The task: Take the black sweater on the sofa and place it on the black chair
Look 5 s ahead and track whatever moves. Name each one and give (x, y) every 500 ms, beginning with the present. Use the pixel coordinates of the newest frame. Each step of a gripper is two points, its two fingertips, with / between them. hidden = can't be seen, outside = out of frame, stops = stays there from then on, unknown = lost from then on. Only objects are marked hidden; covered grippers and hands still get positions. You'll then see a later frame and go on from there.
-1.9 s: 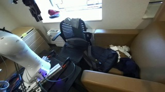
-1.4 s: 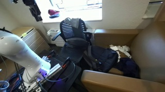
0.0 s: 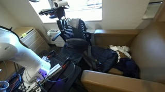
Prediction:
gripper: (66, 33)/(68, 29) (77, 49)/(81, 42) (85, 47)/(91, 40) (98, 54)/(107, 47) (104, 50)/(114, 44) (117, 57)/(130, 54) (116, 57)/(129, 55) (121, 55)/(133, 55) (123, 62)/(134, 64) (127, 62)/(139, 62) (124, 65)/(133, 64)

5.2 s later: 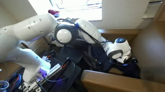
gripper: (124, 66)/(134, 65) (123, 66)/(132, 63) (119, 68)/(127, 66) (122, 66)/(131, 65) (121, 68)/(129, 67) (124, 69)/(127, 68) (129, 66)/(129, 66) (129, 61)/(131, 61) (125, 65)/(132, 65) (121, 65)/(131, 65) (117, 65)/(126, 66)

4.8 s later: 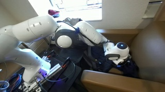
gripper: (117, 65)/(126, 66) (120, 67)/(130, 68) (121, 68)/(131, 68) (126, 63)/(136, 64) (124, 64)/(133, 65) (123, 64)/(133, 65) (119, 71)/(125, 73) (124, 73)/(126, 74) (141, 66)/(142, 66) (130, 63)/(137, 64) (124, 64)/(133, 67)

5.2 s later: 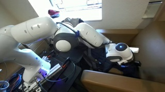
black sweater: (128, 67) (128, 67) (128, 67) (128, 67) (128, 67) (129, 66) (131, 64) (142, 51) (138, 44) (137, 28) (126, 12)
gripper: (127, 64)/(137, 66) (125, 65)/(135, 67) (124, 65)/(133, 67) (126, 67)/(130, 69) (126, 66)/(129, 67) (126, 66)/(126, 66) (141, 57)/(142, 57) outside (147, 24)/(147, 24) outside outside

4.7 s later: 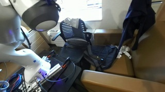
black sweater: (138, 17) (117, 10) (100, 11) (103, 9) (83, 11) (75, 12) (71, 14) (69, 17) (67, 19) (71, 28) (75, 36)

